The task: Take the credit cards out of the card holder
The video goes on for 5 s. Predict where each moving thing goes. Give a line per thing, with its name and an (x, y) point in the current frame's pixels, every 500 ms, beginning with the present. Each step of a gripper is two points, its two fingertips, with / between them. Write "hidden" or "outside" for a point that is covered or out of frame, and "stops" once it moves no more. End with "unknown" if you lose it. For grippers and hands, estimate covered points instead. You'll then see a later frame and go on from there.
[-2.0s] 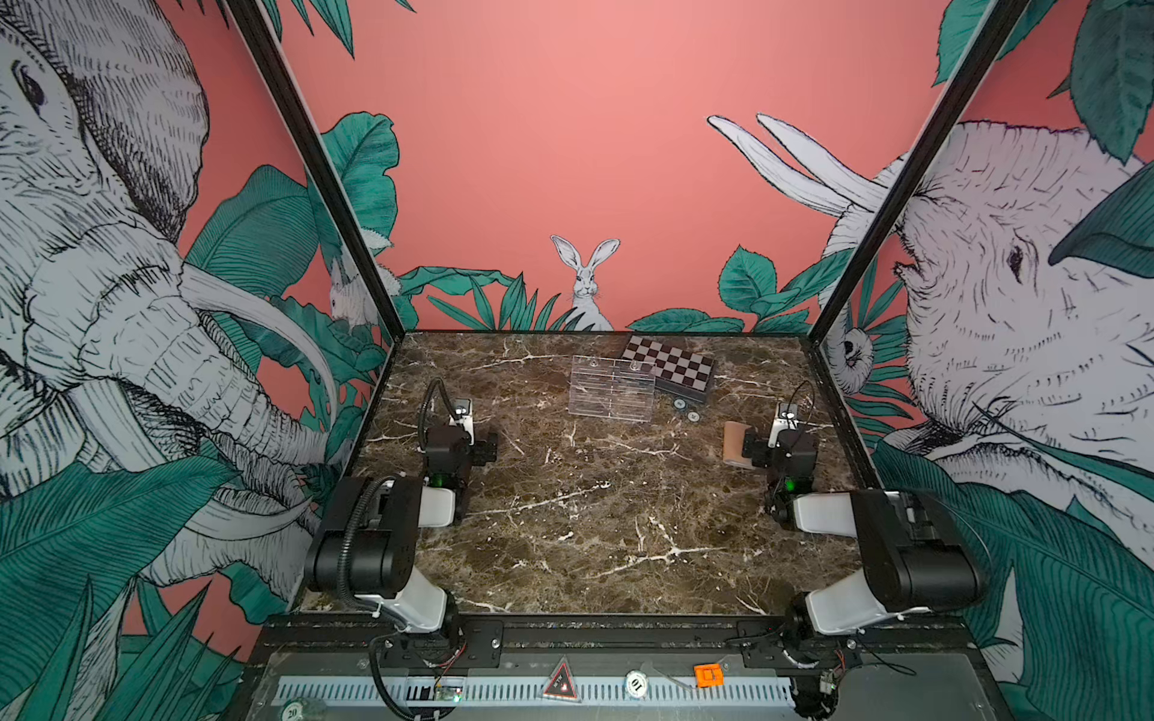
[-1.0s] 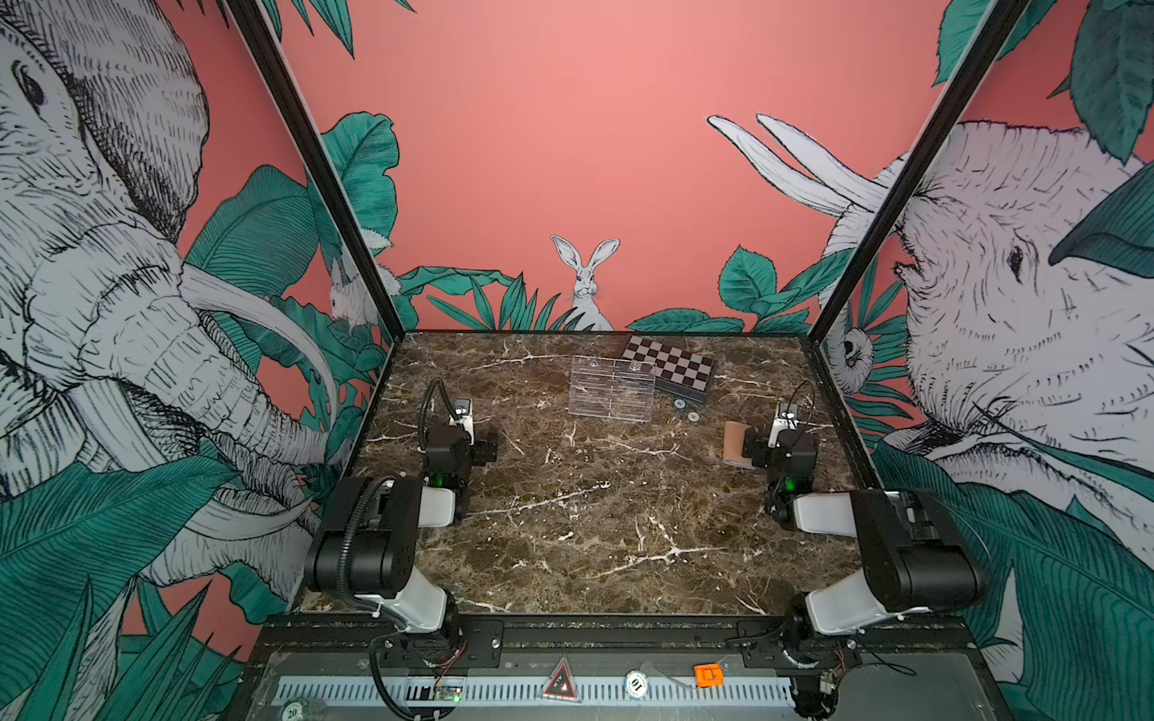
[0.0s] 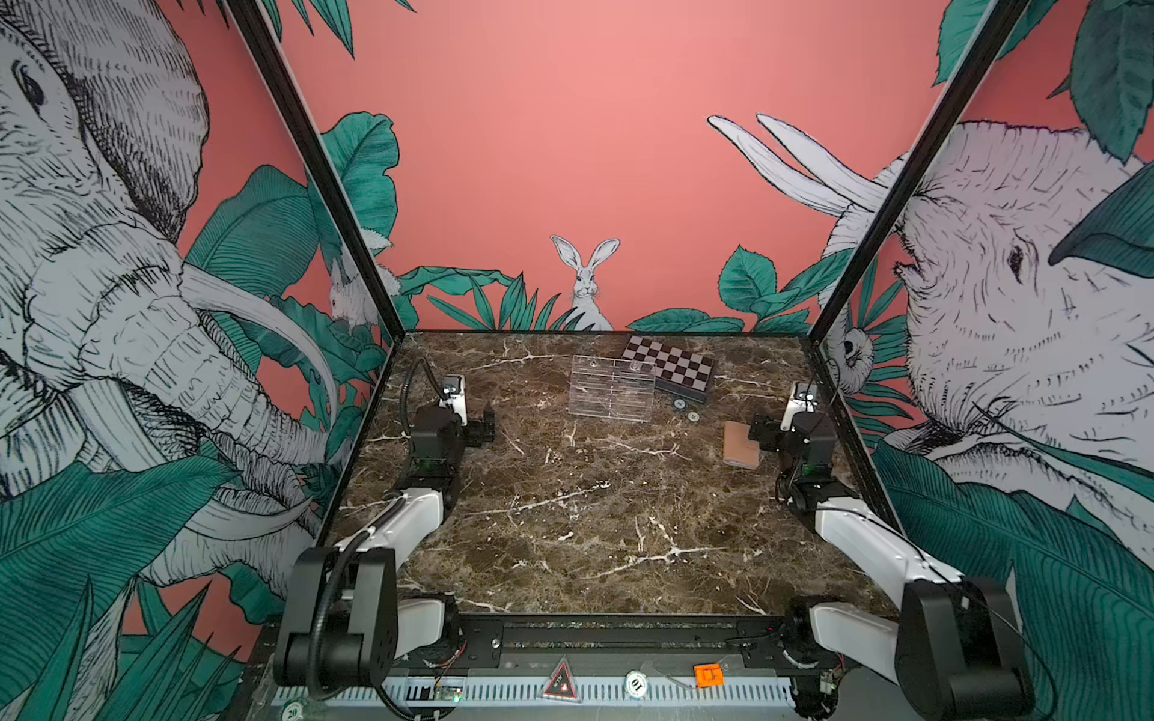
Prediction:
tan leather card holder: (741, 445) (741, 445) (741, 445) (741, 445) (741, 445) (741, 445) (741, 445) (732, 448) (693, 456) (683, 458) (683, 458)
robot's left gripper: (444, 402)/(490, 404) (481, 401)/(519, 395) (509, 409)/(544, 406) (512, 412)/(547, 408) (510, 416)/(545, 412) (509, 416)/(544, 411) (512, 414)/(545, 408) (540, 414)/(568, 405) (607, 433)/(630, 419) (629, 443)/(649, 428) (655, 449)/(676, 439)
robot's right gripper: (762, 407)/(810, 416) (739, 419)/(782, 431) (732, 447)/(769, 456) (720, 446)/(748, 445) (723, 451)/(744, 449) (723, 449)/(739, 449) (726, 449)/(728, 449) (718, 454)/(720, 454) (689, 447)/(690, 447) (678, 453)/(692, 453) (698, 463)/(714, 470)

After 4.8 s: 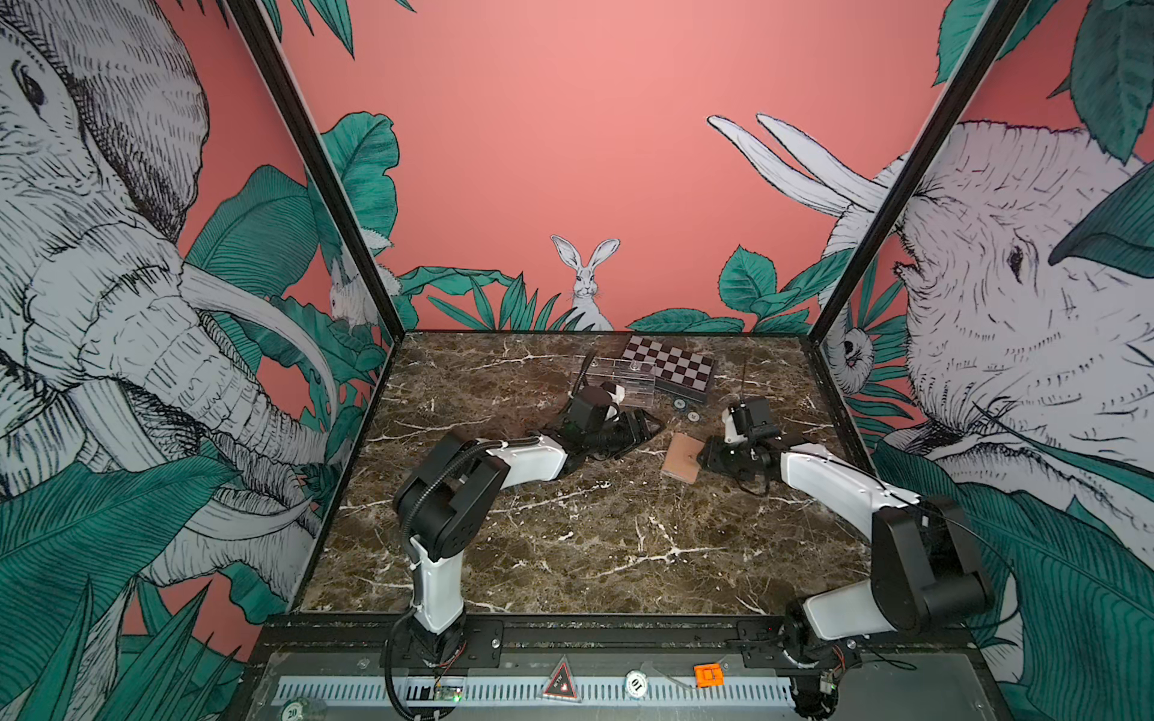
tan leather card holder: (683, 458) (683, 458) (682, 454) (682, 453) (663, 464) (637, 480) (624, 492) stops
robot's left gripper: (645, 440)/(666, 427) (657, 458)/(677, 452) (663, 468)/(679, 463) (668, 469)/(674, 468) (657, 478)/(660, 478) (629, 499)/(632, 498) (618, 511)/(621, 510) (623, 515)/(626, 514) stops
robot's right gripper: (697, 458)/(716, 464) (696, 466)/(706, 471) (692, 467)/(698, 471) (690, 466)/(695, 469) (688, 456)/(709, 467) (692, 451)/(720, 463) (659, 463)/(691, 466) (631, 493)/(662, 489) (626, 497)/(654, 491) stops

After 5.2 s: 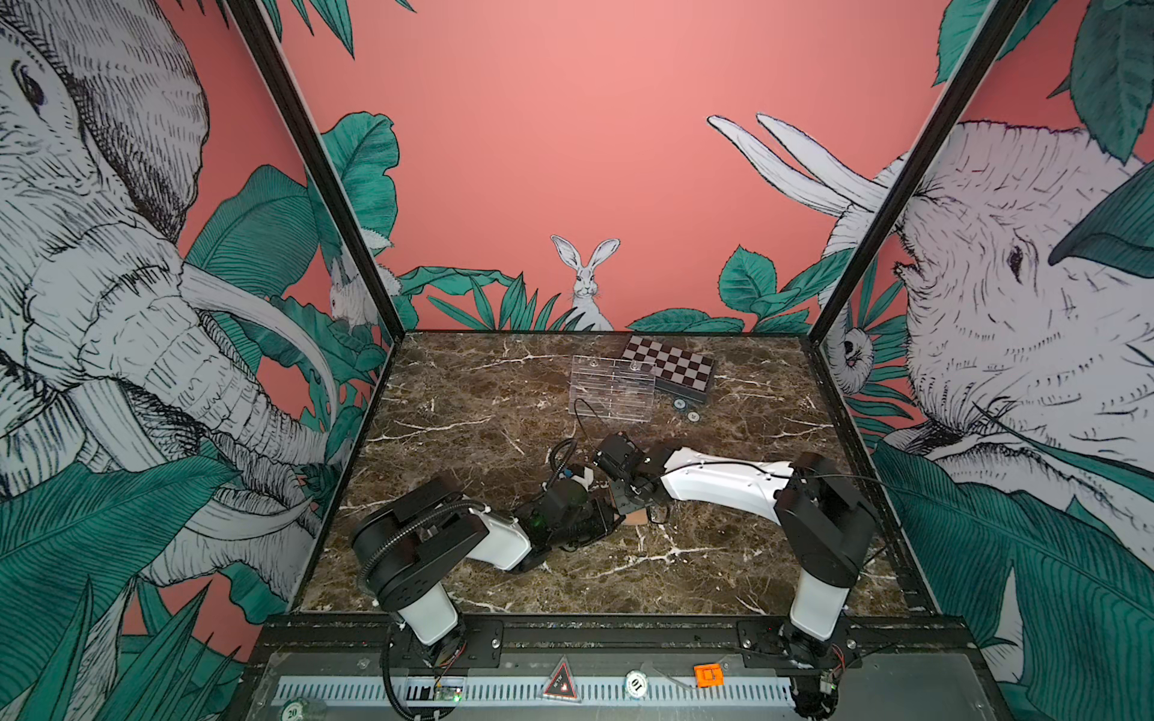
robot's left gripper: (622, 520)/(625, 518) (621, 520)/(624, 518) (619, 519)/(622, 518) (614, 521)/(617, 519) (612, 524)/(615, 522) (610, 525)/(613, 524) (598, 533)/(609, 527) (600, 519)/(612, 513) stops
robot's right gripper: (632, 494)/(642, 490) (633, 492)/(635, 492) (632, 492)/(633, 492) (629, 493)/(630, 493) (641, 493)/(643, 493) (645, 491)/(646, 492) (657, 499)/(658, 499) (662, 508)/(664, 508) (653, 524)/(664, 524) (657, 536)/(666, 536) (653, 529)/(659, 529)

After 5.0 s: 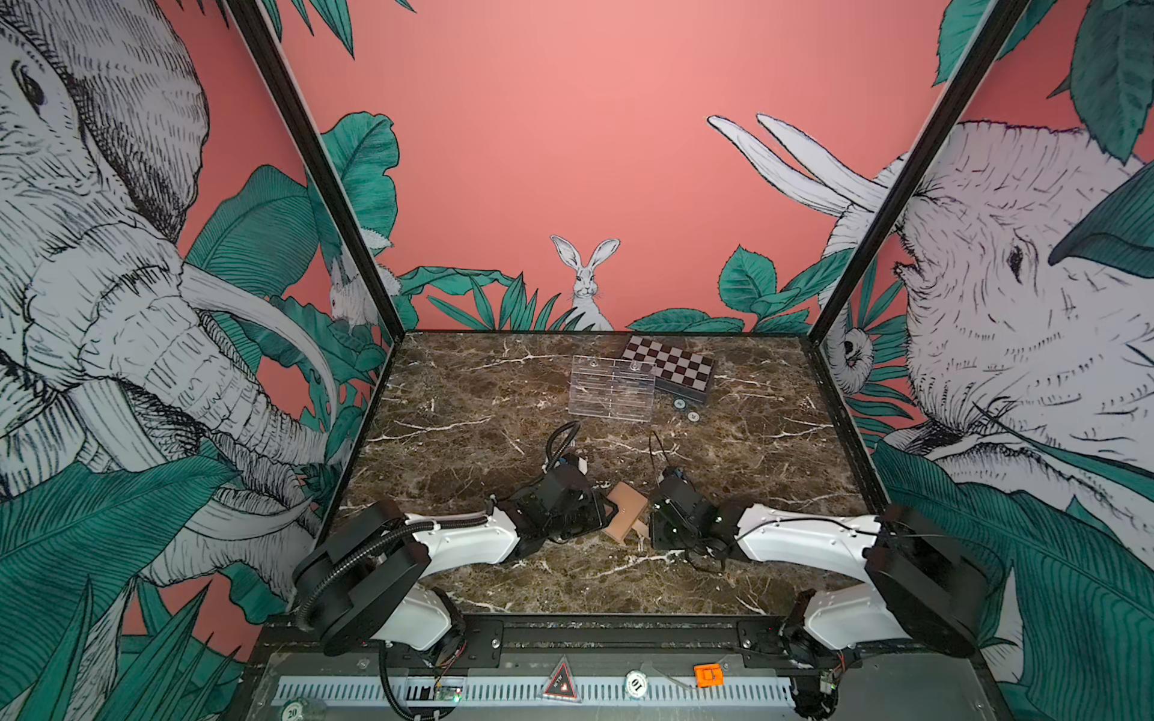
tan leather card holder: (624, 510) (616, 508) (612, 507) (611, 507) (611, 507) (611, 505) (608, 503) (605, 504) stops
robot's left gripper: (604, 514)/(617, 509) (602, 515)/(615, 510) (600, 514)/(613, 509) (588, 499)/(601, 495) (589, 508)/(601, 503) (589, 510)/(601, 506) (573, 496)/(600, 488) (568, 480)/(593, 471) (569, 474)/(589, 466) (580, 478)/(588, 474) (577, 494)/(583, 492)
robot's right gripper: (653, 529)/(659, 529) (651, 511)/(655, 510) (643, 494)/(656, 492) (642, 481)/(649, 481) (635, 514)/(637, 514) (626, 513)/(631, 514) (613, 505)/(627, 506) (597, 493)/(611, 494) (584, 493)/(595, 494) (580, 499)/(587, 499) (582, 502)/(589, 503)

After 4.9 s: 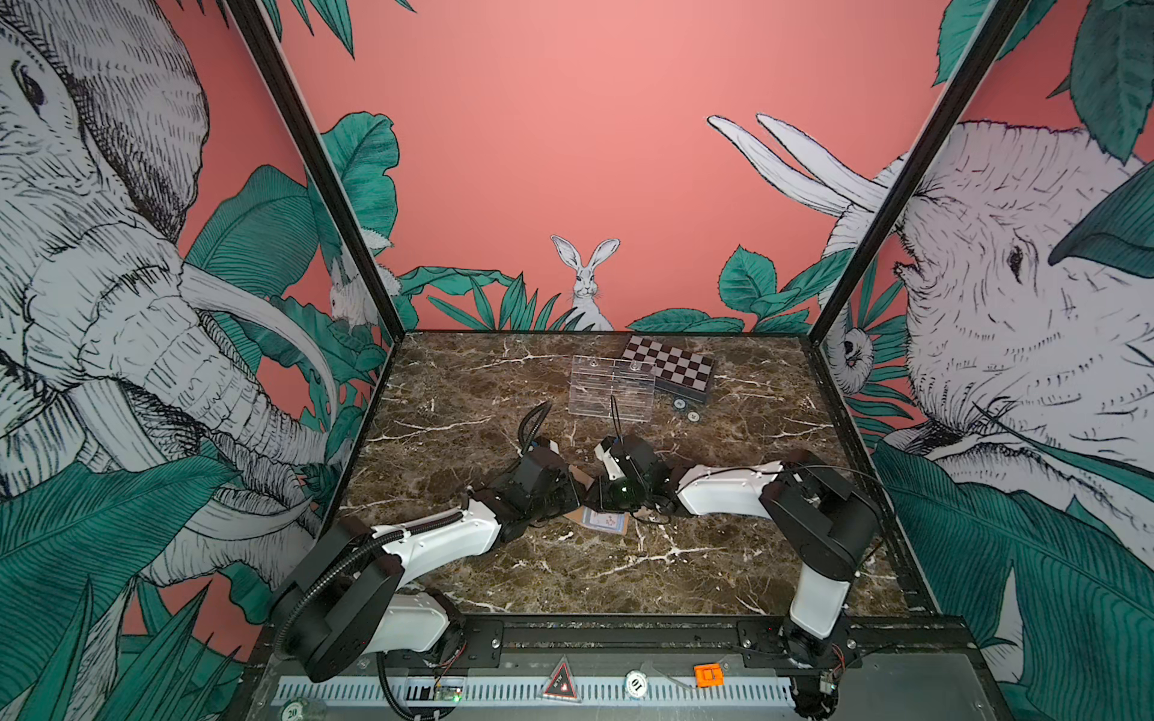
robot's left gripper: (579, 491)/(585, 488) (570, 506)/(575, 504) stops
robot's right gripper: (581, 502)/(588, 502) (588, 500)/(597, 501) (600, 505)/(629, 507) (598, 499)/(626, 503) (594, 499)/(621, 504) (594, 499)/(619, 505) (592, 496)/(615, 503) (587, 497)/(610, 503) (584, 501)/(606, 508) (577, 496)/(598, 503) (575, 497)/(595, 504)

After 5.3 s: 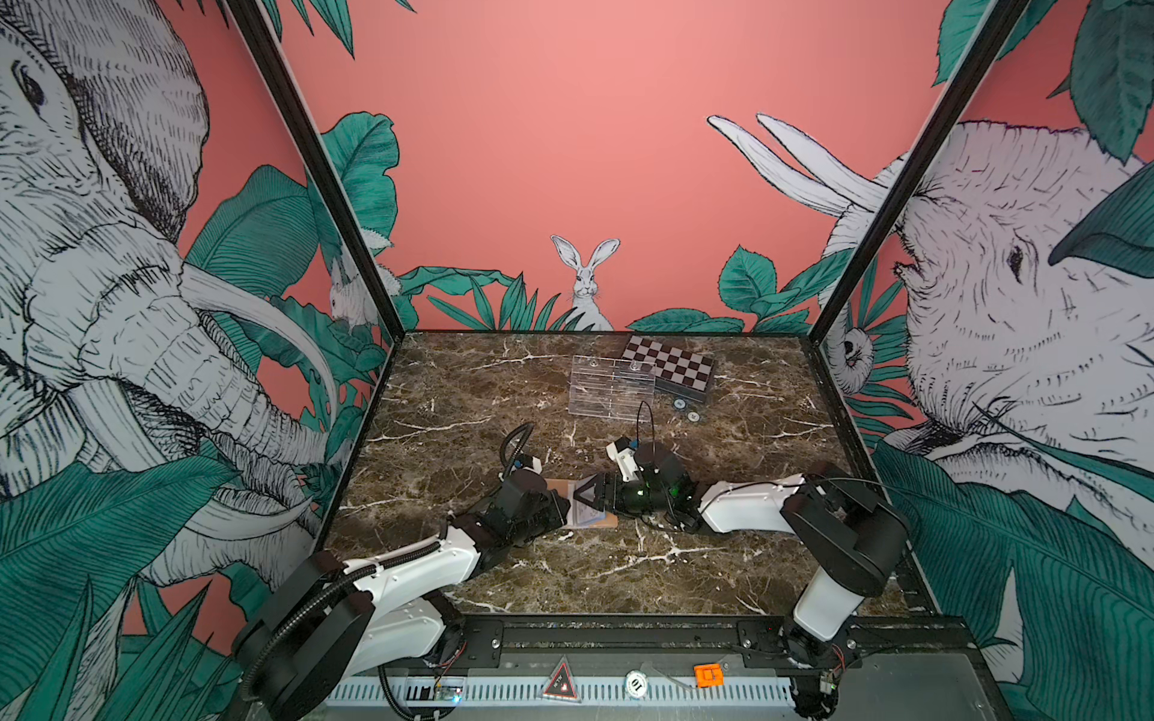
tan leather card holder: (581, 503) (577, 504) (574, 507) (570, 509) (581, 504) (613, 494) stops
robot's left gripper: (564, 505)/(569, 503) (547, 505)/(553, 503) (545, 514)/(550, 513) (546, 515)/(550, 514) (560, 509)/(563, 508) (585, 494)/(590, 493) (566, 482)/(585, 479) (573, 490)/(600, 481) (580, 502)/(604, 491) (585, 507)/(607, 496) (590, 507)/(604, 500)
robot's right gripper: (574, 496)/(594, 503) (573, 496)/(593, 503) (563, 490)/(582, 496) (548, 499)/(568, 504) (563, 499)/(585, 505) (596, 479)/(619, 488) (608, 487)/(628, 494) (620, 489)/(627, 491) (620, 497)/(624, 498) stops

